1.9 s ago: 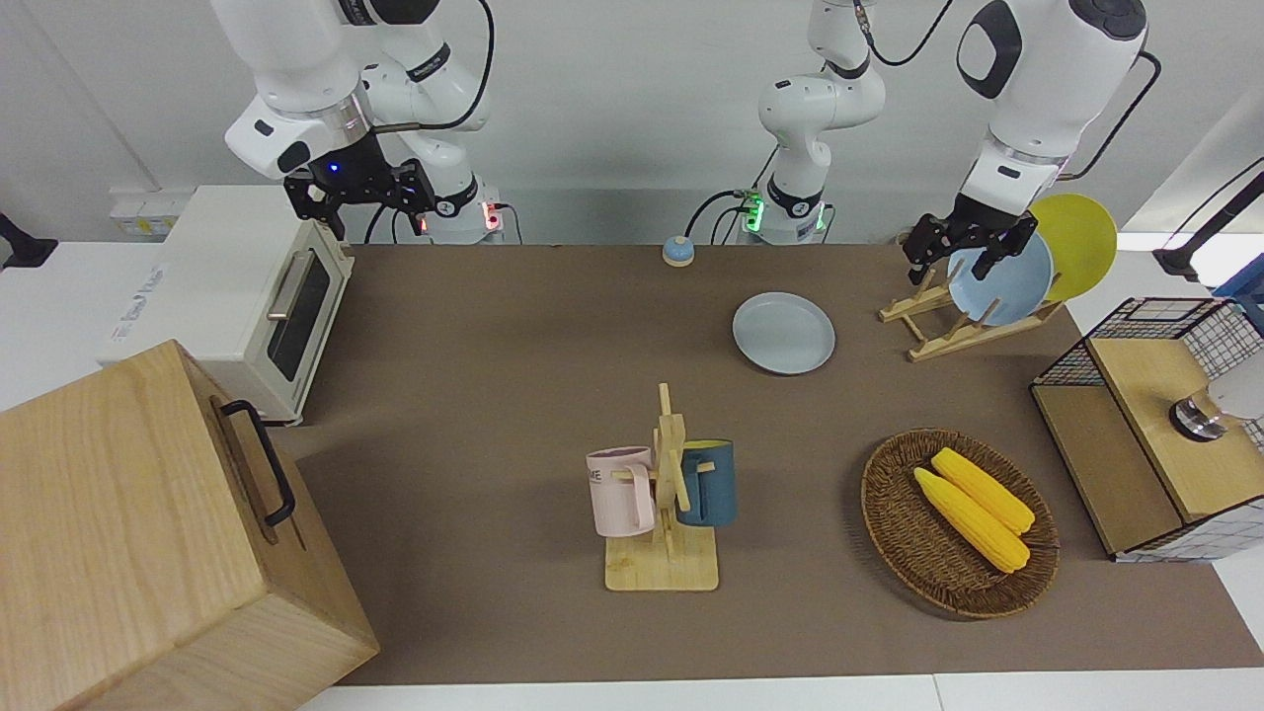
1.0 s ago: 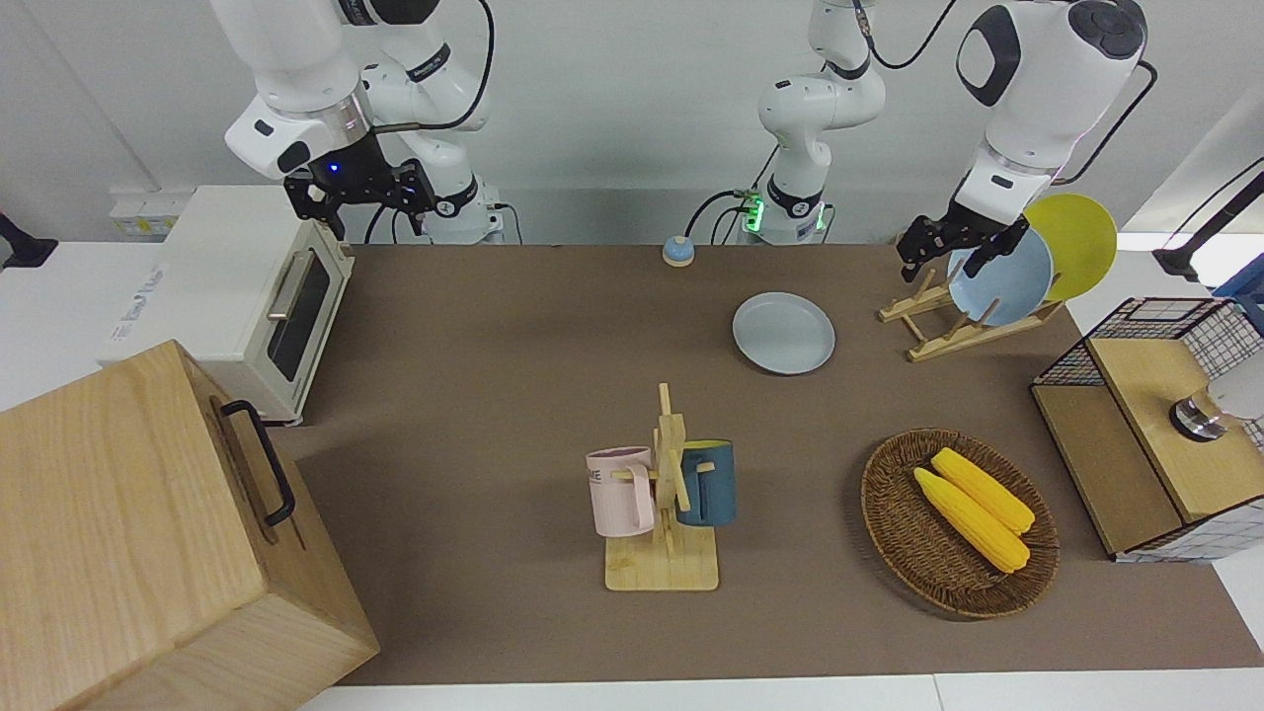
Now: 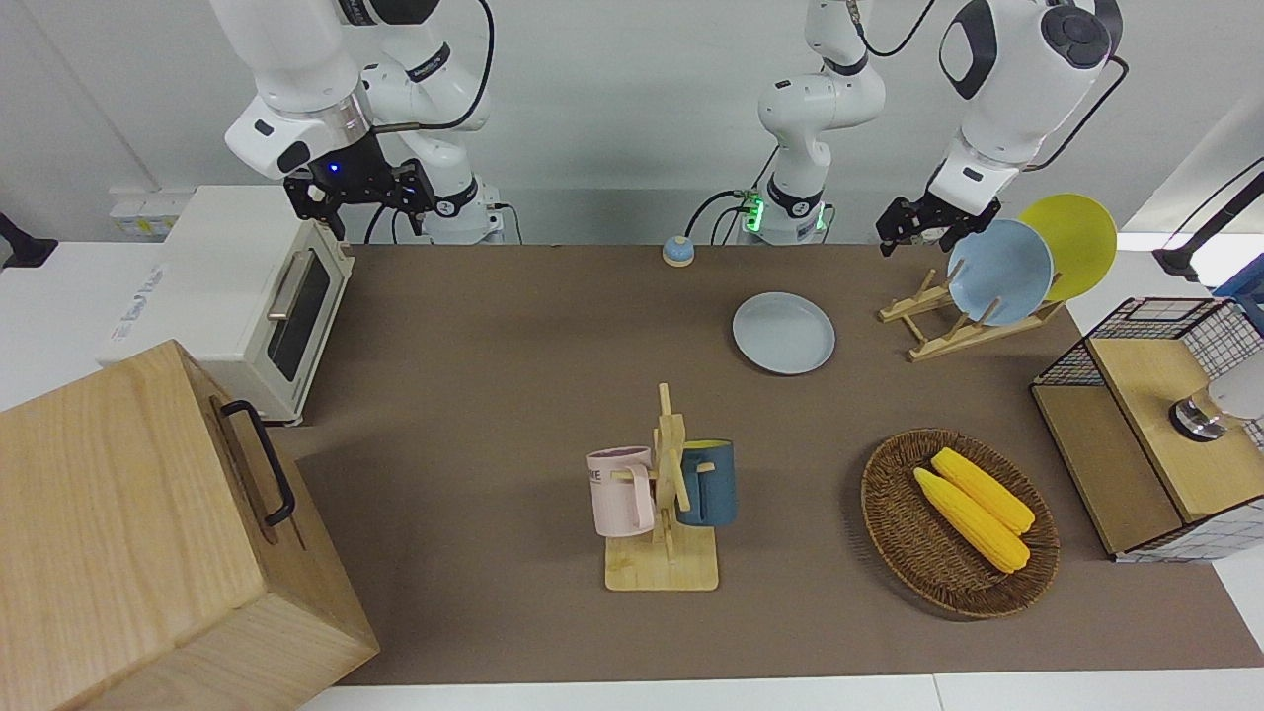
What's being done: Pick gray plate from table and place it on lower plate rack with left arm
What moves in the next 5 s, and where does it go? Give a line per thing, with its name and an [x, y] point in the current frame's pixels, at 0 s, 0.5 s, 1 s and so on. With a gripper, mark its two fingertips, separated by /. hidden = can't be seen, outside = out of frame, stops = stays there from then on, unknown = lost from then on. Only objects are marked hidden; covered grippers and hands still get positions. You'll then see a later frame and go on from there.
gray plate: [784, 332] [784, 332] [784, 332] [784, 332] [783, 333] [783, 333] [782, 334] [781, 337] [780, 339] [791, 330] [809, 314]
robot's left gripper: [887, 252]/[942, 246] [870, 266]/[922, 262] [842, 294]/[890, 291] [821, 319]/[867, 316] [810, 331]/[855, 327] [807, 335]/[850, 331] [822, 338]/[831, 337] [823, 340]/[830, 339] [825, 339]/[828, 339] [835, 337]/[836, 337] [860, 311]/[861, 311]

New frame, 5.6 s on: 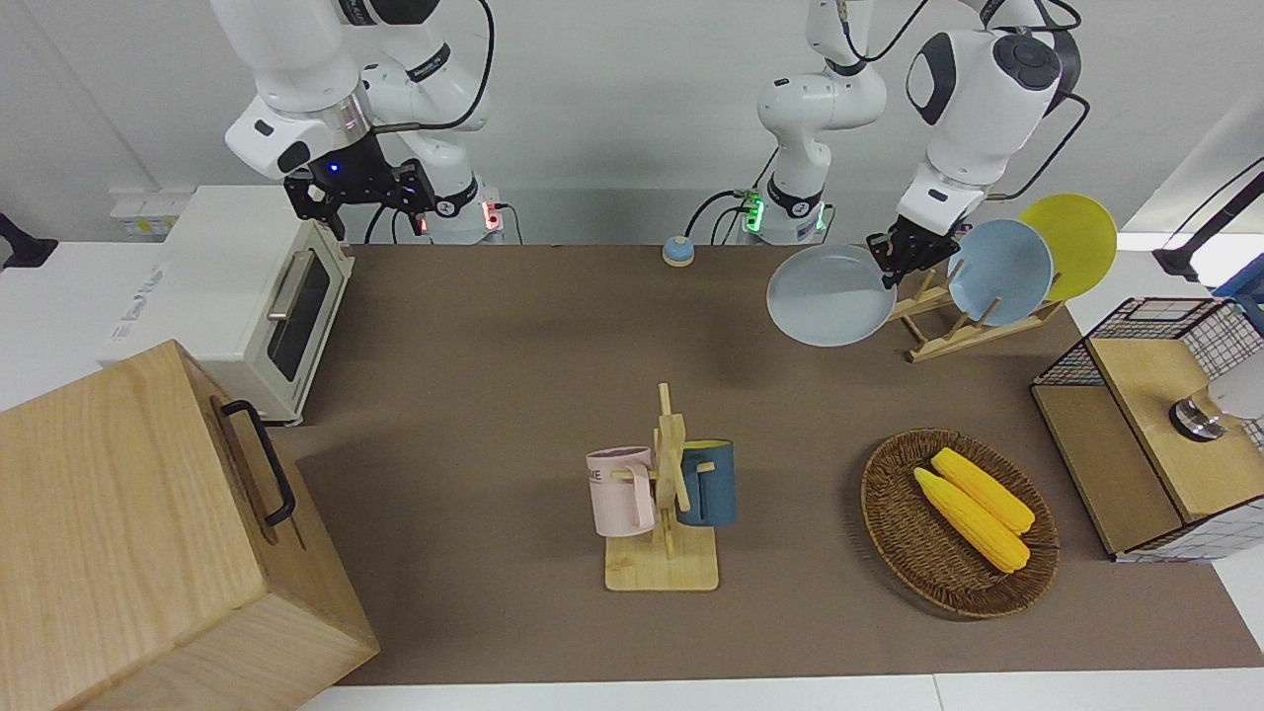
gray plate: [831, 294] [872, 288] [938, 276] [967, 271] [957, 283] [947, 295] [940, 304] stops
robot's left gripper: [889, 284]/[890, 284] [933, 272]/[934, 272] [998, 247]/[1000, 246] [1020, 229]/[1022, 228] [1016, 232]/[1018, 232] [995, 247]/[997, 246] [980, 269]/[982, 268] [960, 279]/[1000, 258] [947, 282]/[990, 259] [903, 284]/[951, 264] [872, 289]/[919, 276]

